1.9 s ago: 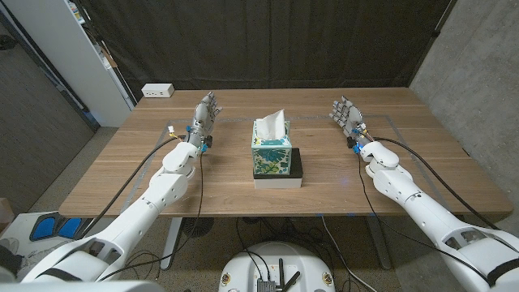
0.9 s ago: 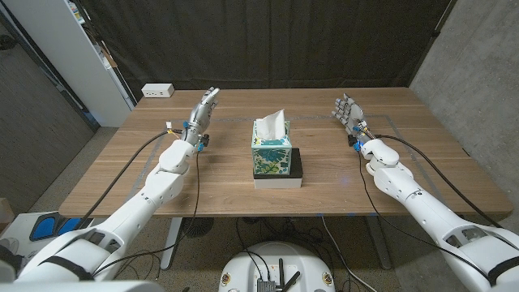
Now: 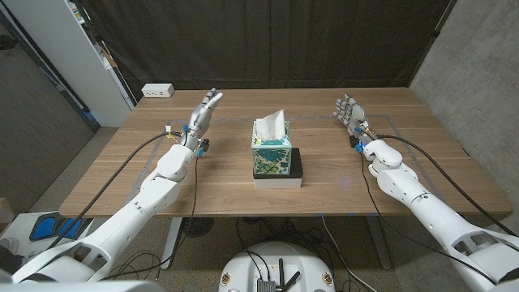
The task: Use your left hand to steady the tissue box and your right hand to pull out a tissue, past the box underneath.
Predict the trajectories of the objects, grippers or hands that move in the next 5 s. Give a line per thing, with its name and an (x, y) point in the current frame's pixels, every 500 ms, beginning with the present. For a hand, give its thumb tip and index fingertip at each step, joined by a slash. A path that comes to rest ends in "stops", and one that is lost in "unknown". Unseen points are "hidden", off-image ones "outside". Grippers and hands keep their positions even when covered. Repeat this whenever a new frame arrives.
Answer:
left robot hand: (221, 94)/(214, 89) (222, 99)/(215, 93) (222, 104)/(216, 97) (223, 108)/(216, 100) (224, 113)/(216, 103) (225, 119)/(216, 108) (227, 123)/(218, 111) (228, 127)/(219, 114) (230, 132)/(221, 117) (232, 135)/(225, 118) (242, 140)/(235, 120)

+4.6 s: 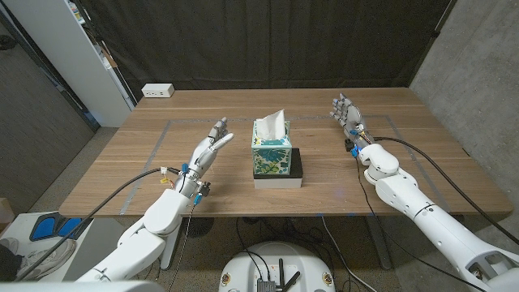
green floral tissue box: (272, 148) (272, 148) (272, 148) (272, 148) (276, 150) (279, 151) (279, 150) (276, 142) (273, 131) (271, 126) (271, 122)
white tissue: (271, 127) (271, 127) (271, 127) (271, 127) (276, 128) (280, 130) (281, 129) (277, 119) (273, 106) (271, 99) (271, 95)
left robot hand: (233, 135)/(225, 118) (244, 142)/(238, 120) (256, 152)/(252, 121) (263, 157)/(259, 123) (266, 159)/(265, 127) (269, 159)/(270, 129) (270, 157)/(270, 128) (268, 148)/(267, 121) (265, 137)/(263, 113) (264, 131)/(261, 108) (264, 127)/(260, 105)
right robot hand: (341, 94)/(334, 100) (343, 96)/(337, 101) (345, 96)/(339, 101) (347, 97)/(340, 101) (350, 97)/(343, 101) (354, 97)/(347, 101) (354, 96)/(347, 101) (353, 95)/(346, 100) stops

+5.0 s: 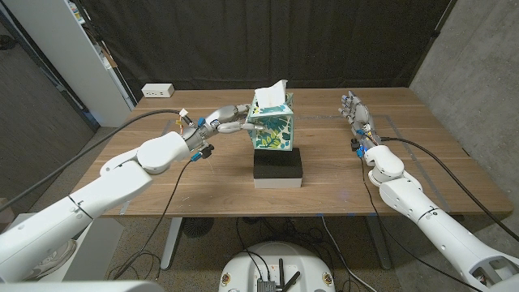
right robot hand: (350, 92)/(344, 97) (353, 93)/(346, 99) (357, 96)/(349, 102) (363, 100)/(354, 106) (370, 106)/(359, 111) (376, 111)/(366, 116) (383, 117)/(373, 121) (387, 119)/(377, 123) (391, 115)/(378, 121) (394, 108)/(379, 114) (399, 98)/(379, 107)

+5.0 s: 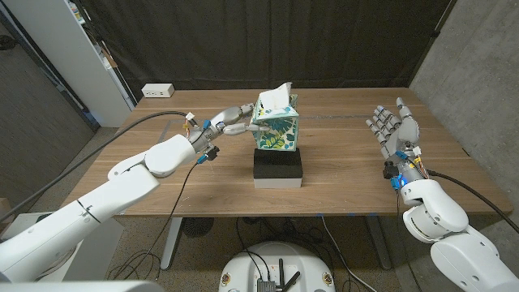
right robot hand: (399, 98)/(379, 107) (402, 86)/(379, 97) (404, 74)/(380, 86) (409, 64)/(383, 79) (410, 58)/(384, 73) (396, 50)/(380, 64) (370, 57)/(372, 57) (359, 60)/(367, 53) (349, 63)/(362, 50) (339, 66)/(355, 48) (328, 70)/(343, 50)

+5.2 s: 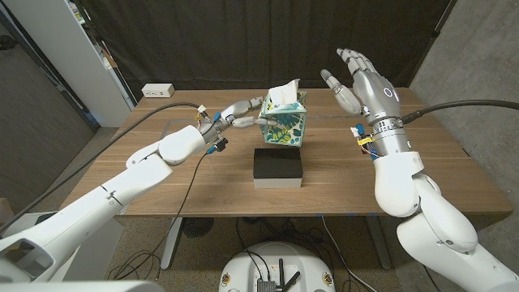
white tissue: (284, 94) (285, 94) (285, 95) (285, 97) (285, 99) (285, 100) stops
right robot hand: (323, 71)/(338, 50) (309, 75)/(323, 52) (298, 77)/(311, 54) (292, 80)/(303, 57) (289, 83)/(298, 61) (287, 86)/(295, 67) (286, 89)/(294, 73) (287, 93)/(295, 80) (289, 97)/(297, 88) (290, 101)/(300, 94) (291, 102)/(299, 94)

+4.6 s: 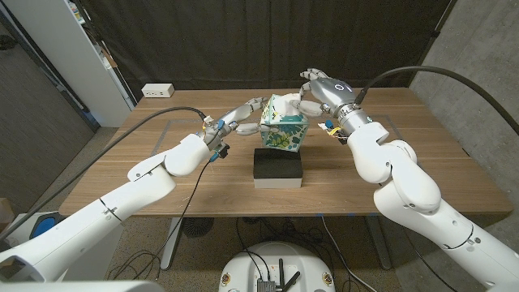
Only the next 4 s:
white tissue: (286, 105) (286, 104) (285, 103) (285, 100) (285, 97) (287, 90) (289, 85) (290, 82) (290, 80)
right robot hand: (290, 102)/(301, 95) (291, 102)/(298, 93) (291, 102)/(296, 92) (290, 99)/(294, 88) (290, 93)/(294, 82) (294, 85)/(299, 73) (296, 76)/(303, 64) (299, 69)/(305, 57) (300, 65)/(307, 53)

